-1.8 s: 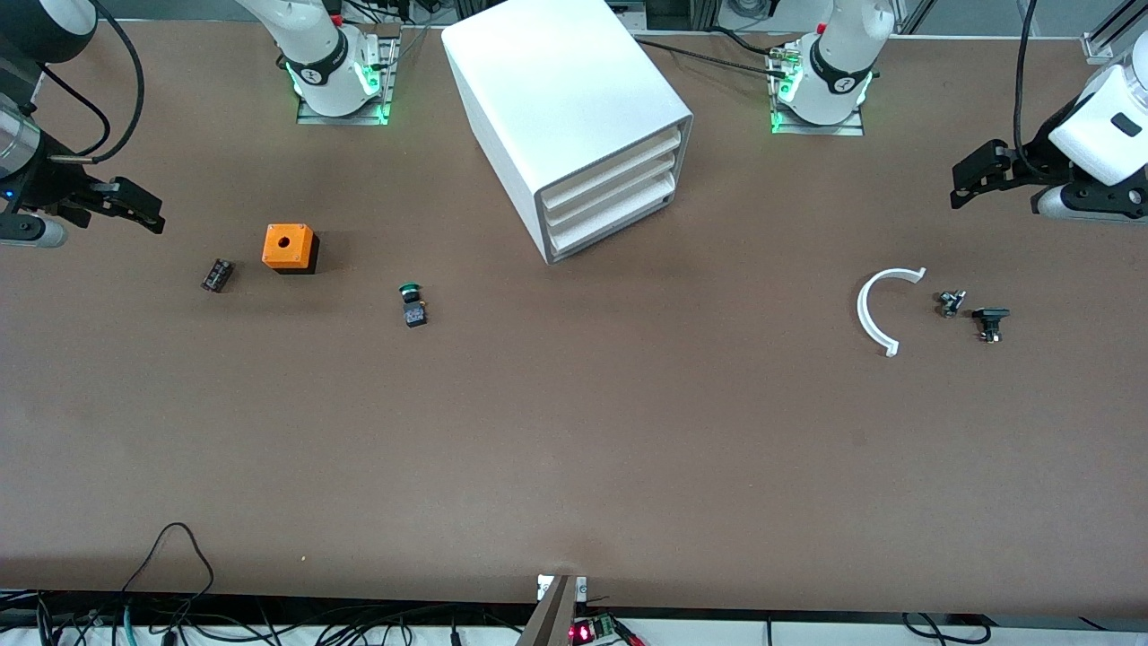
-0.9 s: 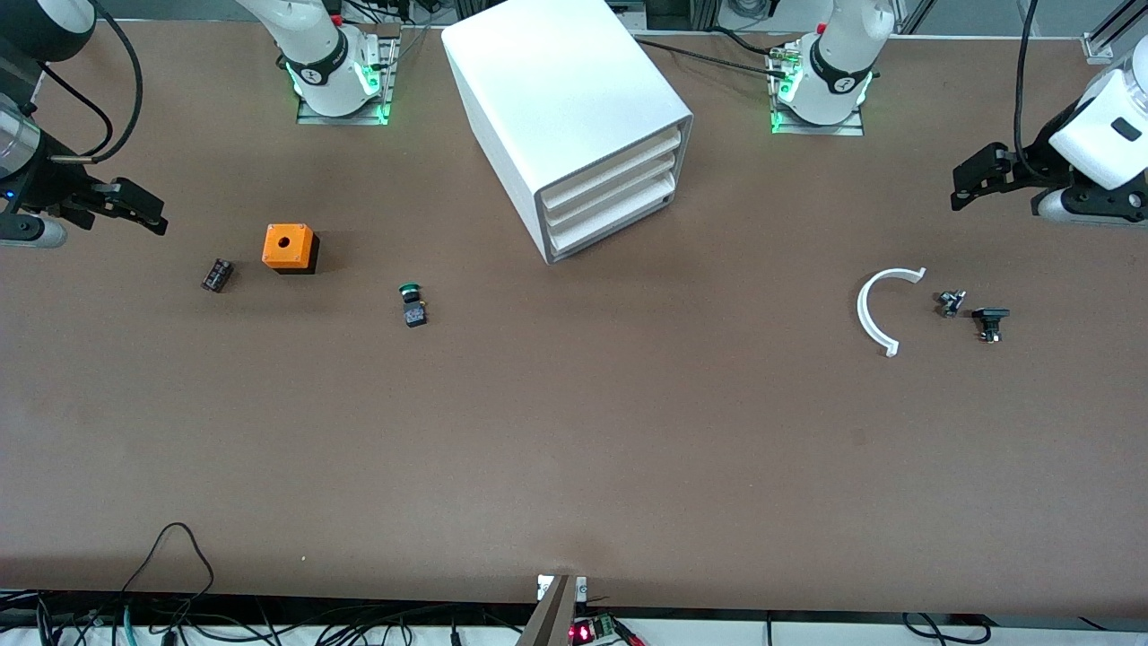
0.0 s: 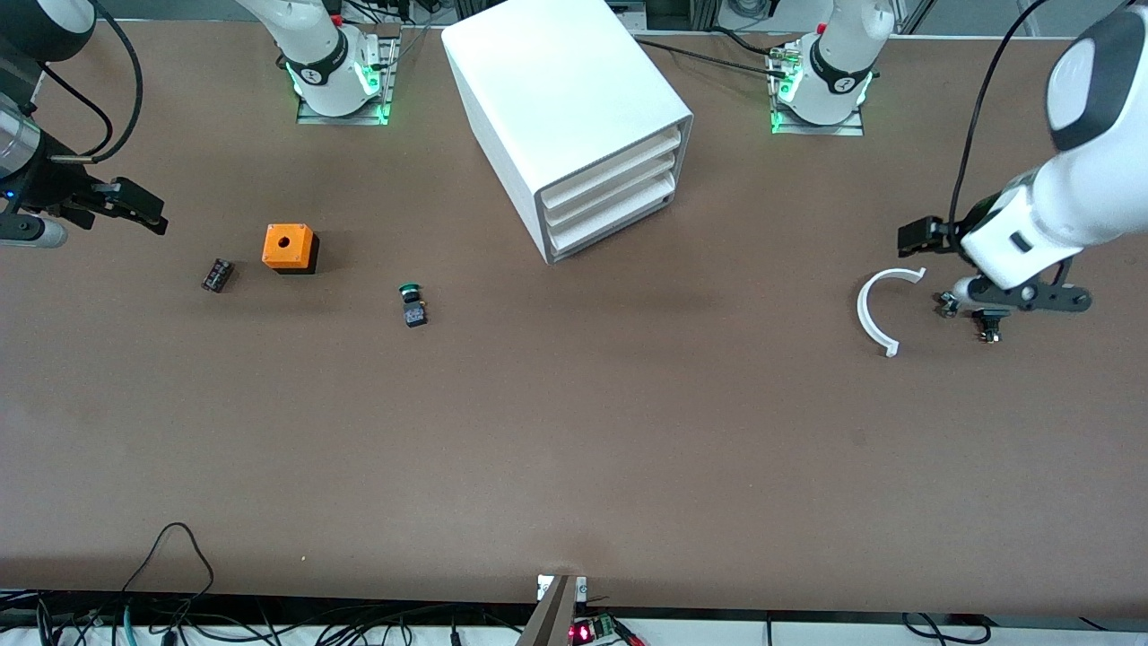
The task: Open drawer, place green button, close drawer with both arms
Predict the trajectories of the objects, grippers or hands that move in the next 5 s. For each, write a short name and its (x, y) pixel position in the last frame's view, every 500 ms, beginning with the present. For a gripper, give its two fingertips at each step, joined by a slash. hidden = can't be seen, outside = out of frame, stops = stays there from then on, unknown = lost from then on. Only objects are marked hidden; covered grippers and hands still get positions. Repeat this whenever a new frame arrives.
white drawer: (579, 178) (579, 178) (579, 178) (579, 178) (579, 178) (579, 178) (625, 228) (637, 246) (642, 255) stops
robot's left gripper: (904, 250)/(970, 256) (825, 268)/(874, 276) (727, 245)/(753, 257) (661, 226)/(680, 239) (631, 207)/(652, 219) (625, 206)/(638, 213) (669, 258)/(672, 259) (698, 287)/(706, 290) (770, 321)/(785, 328) (849, 318)/(877, 335) (974, 251)/(1025, 274)
robot's right gripper: (94, 224)/(161, 229) (111, 227)/(175, 231) (201, 265)/(261, 262) (271, 311)/(326, 304) (351, 315)/(401, 304) (368, 318)/(415, 307) (387, 314)/(433, 305) (393, 312)/(437, 302) (402, 310)/(431, 304) (408, 318)/(430, 314) (409, 333)/(432, 328)

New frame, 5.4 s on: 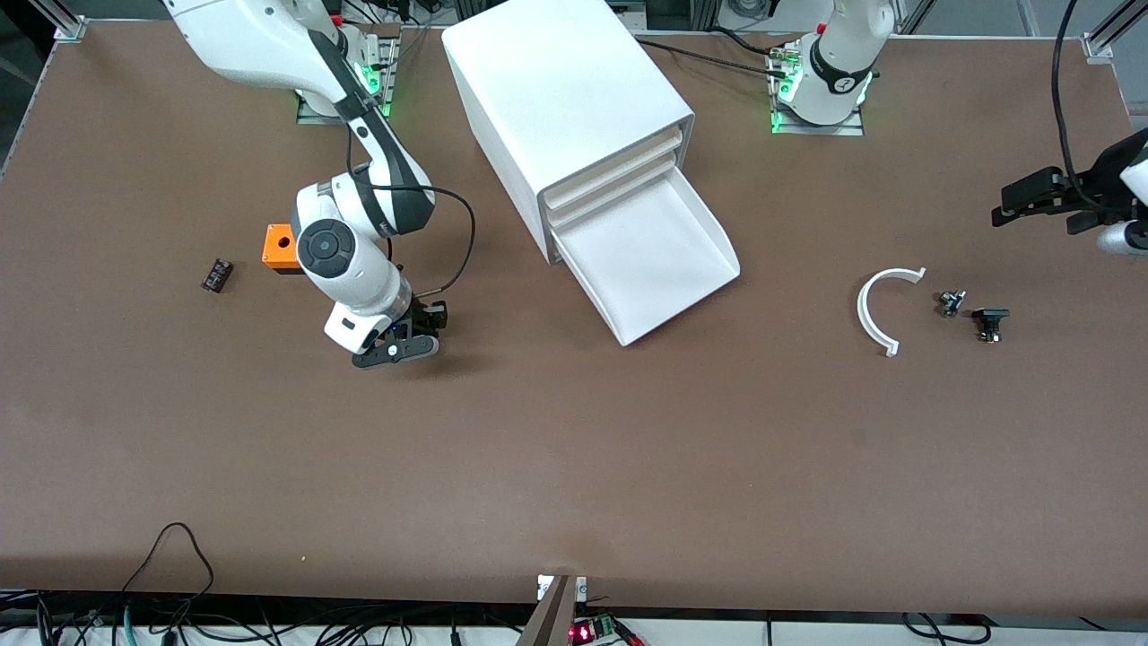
green button: (427, 323) (447, 338) (513, 317) (602, 281) (628, 252) (627, 261) (626, 271) stops
robot's left gripper: (996, 220)/(1066, 228) (995, 217)/(1068, 217) (1001, 216)/(1073, 204) (999, 233)/(1069, 220) (1000, 236)/(1070, 223) (1000, 237)/(1069, 225) (996, 242)/(1065, 230) (999, 251)/(1069, 238) (955, 302)/(1017, 291) (826, 348)/(874, 328) (726, 354)/(762, 327)
robot's right gripper: (410, 338)/(432, 333) (410, 348)/(435, 340) (487, 333)/(510, 316) (594, 291)/(610, 267) (632, 259)/(640, 235) (638, 251)/(642, 226) (652, 240)/(654, 215) (644, 259)/(648, 216) (628, 277)/(643, 225) (502, 334)/(554, 290) (340, 360)/(405, 354)

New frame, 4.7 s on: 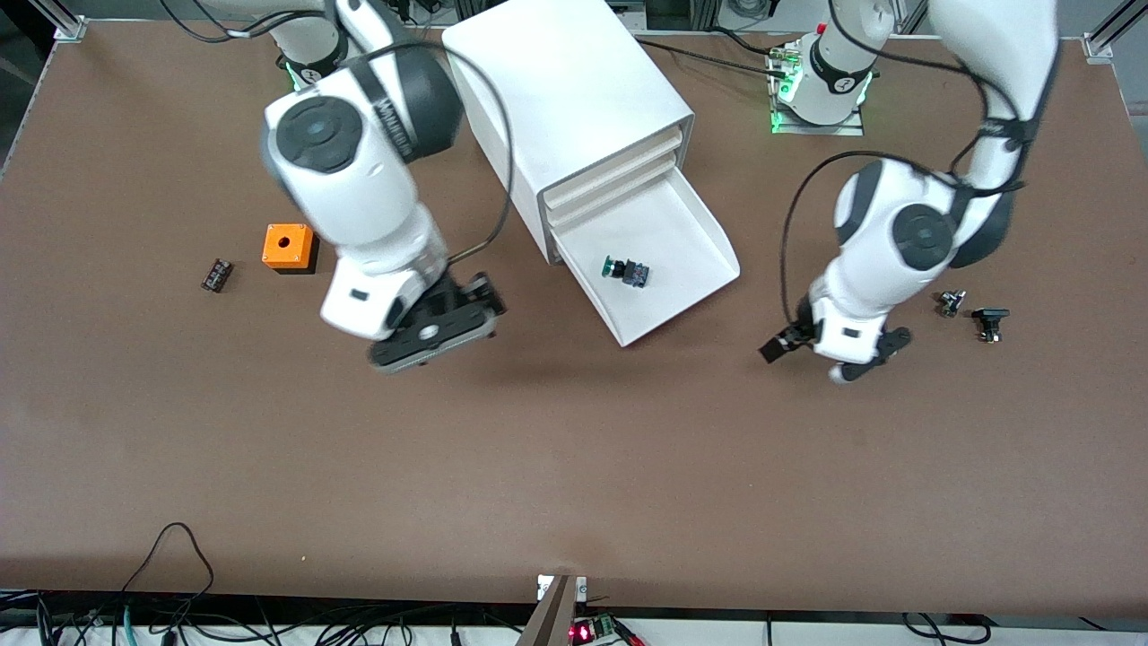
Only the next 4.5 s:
green button: (626, 271) (625, 270) (611, 252) (597, 234) (579, 205) hidden hidden hidden hidden hidden
white drawer: (642, 255) (641, 254) (626, 236) (611, 218) (590, 186) (584, 182) stops
robot's left gripper: (767, 356)/(807, 330) (713, 347)/(748, 322) (680, 321)/(718, 300) (646, 283)/(687, 267) (627, 245)/(671, 233) (618, 231)/(662, 221) (648, 269)/(693, 253) (765, 291)/(813, 263) (912, 225)/(974, 203) (963, 196)/(1033, 180)
robot's right gripper: (421, 359)/(484, 334) (291, 345)/(355, 349) (179, 310)/(245, 325) (75, 276)/(146, 287) (86, 261)/(156, 272) (86, 252)/(157, 262) (85, 258)/(156, 267) (79, 248)/(148, 255) (82, 232)/(152, 239) (85, 232)/(154, 239)

